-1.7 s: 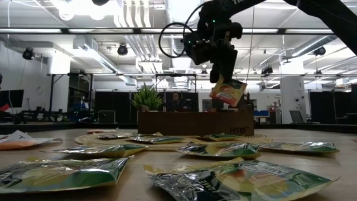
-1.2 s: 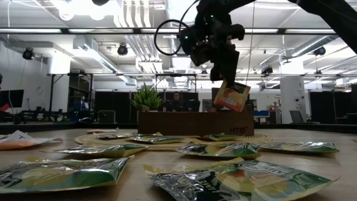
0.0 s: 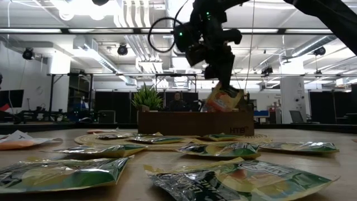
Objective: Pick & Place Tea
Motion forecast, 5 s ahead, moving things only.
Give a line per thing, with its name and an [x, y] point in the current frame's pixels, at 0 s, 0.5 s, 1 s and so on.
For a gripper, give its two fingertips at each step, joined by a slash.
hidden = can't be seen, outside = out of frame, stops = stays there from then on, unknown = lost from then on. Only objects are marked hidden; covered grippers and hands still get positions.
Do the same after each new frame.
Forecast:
orange tea packet: [224, 99] [214, 76] [208, 50] [211, 23] [207, 18] [204, 12] [203, 12] [204, 11] hidden hidden hidden
robot's left gripper: outside outside outside outside [179, 3]/outside [187, 15]/[190, 0] [190, 10]/outside [192, 8]/[192, 8] [190, 8]/[190, 8] outside outside
robot's right gripper: [228, 87]/[228, 88] [216, 76]/[216, 76] [216, 39]/[216, 39] [220, 18]/[220, 18] [216, 13]/[216, 13] [214, 9]/[214, 9] [212, 8]/[212, 8] [212, 7]/[212, 7] outside outside outside

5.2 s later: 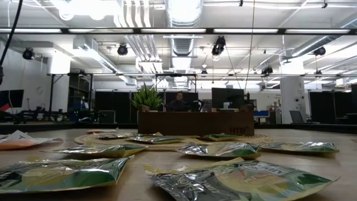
orange tea packet: hidden hidden hidden hidden hidden hidden [226, 22] [227, 49] [228, 78] [230, 89] [229, 91]
robot's right gripper: outside outside outside outside outside outside [238, 8]/[237, 8] [236, 54]/[236, 54] [239, 73]/[239, 73] [238, 82]/[238, 82] [237, 85]/[237, 85]

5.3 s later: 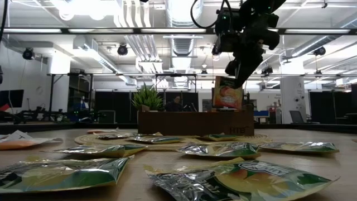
orange tea packet: [229, 93] [228, 89] [227, 85] [228, 93] [229, 99] [229, 105] [228, 113] [228, 119] stops
robot's right gripper: [238, 86]/[238, 87] [237, 85]/[237, 85] [235, 74]/[235, 74] [236, 85]/[236, 85] [240, 93]/[240, 93] [239, 94]/[239, 94] [238, 91]/[235, 95] [250, 63]/[247, 68] [300, 44]/[295, 53] outside outside

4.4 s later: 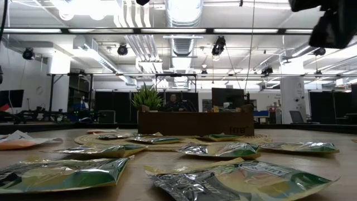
orange tea packet: [355, 140] [355, 140] [355, 140] [355, 140] hidden hidden hidden [307, 92] [253, 75] [235, 75] [230, 94]
robot's right gripper: [346, 35]/[339, 45] outside outside outside outside outside outside [310, 95]/[311, 95] [251, 77]/[251, 77] [236, 73]/[236, 73] [228, 92]/[228, 92]

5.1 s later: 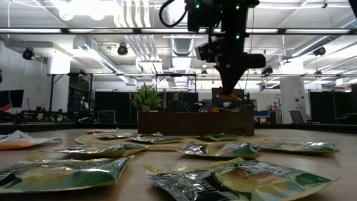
orange tea packet: [229, 98] [229, 101] [229, 104] [229, 106] [229, 107] [229, 110] [229, 112] [230, 115] [226, 116] [222, 116] [218, 117]
wooden tea box: [196, 122] [196, 122] [196, 122] [196, 122] [196, 122] [196, 122] [196, 122] [196, 122] [192, 122] [187, 122] [182, 122]
round woven placemat: [173, 140] [173, 140] [173, 140] [173, 140] [173, 140] [173, 140] [173, 140] [173, 140] [170, 140] [165, 140] [161, 140]
green tea packet: [221, 137] [221, 137] [221, 137] [221, 137] [221, 137] [221, 137] [221, 137] [221, 137] [218, 137] [214, 137] [211, 137]
green tea packet: [156, 140] [156, 140] [156, 140] [156, 140] [156, 140] [156, 140] [156, 140] [156, 140] [153, 139] [150, 139] [147, 139]
dark foil tea packet: [117, 136] [117, 136] [117, 136] [117, 136] [117, 136] [117, 136] [117, 136] [117, 136] [114, 136] [110, 136] [107, 136]
robot's right gripper: [227, 95]/[227, 95] [228, 97]/[228, 97] [229, 99]/[228, 98] [233, 99]/[230, 98] [232, 94]/[232, 94] [230, 98]/[230, 98] [234, 110]/[234, 110] [233, 113]/[233, 113] [229, 122]/[229, 122] [223, 122]/[223, 122] [221, 130]/[221, 130]

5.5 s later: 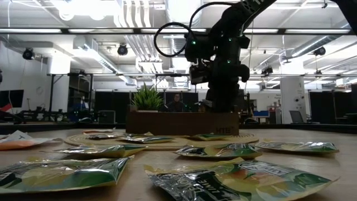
round woven placemat: [161, 140] [166, 139] [169, 138] stops
green tea packet: [211, 137] [216, 136] [220, 136] stops
green tea packet: [147, 139] [160, 138] [168, 138] stops
dark foil tea packet: [107, 136] [117, 136] [122, 136] stops
green tea packet: [218, 151] [224, 150] [228, 149] stops
robot's right gripper: [221, 128]/[221, 128] [220, 120]/[220, 120] [220, 120]/[220, 120] [217, 109]/[217, 109] [225, 65]/[225, 65] [258, 44]/[258, 44] [311, 38]/[311, 38] outside outside outside outside

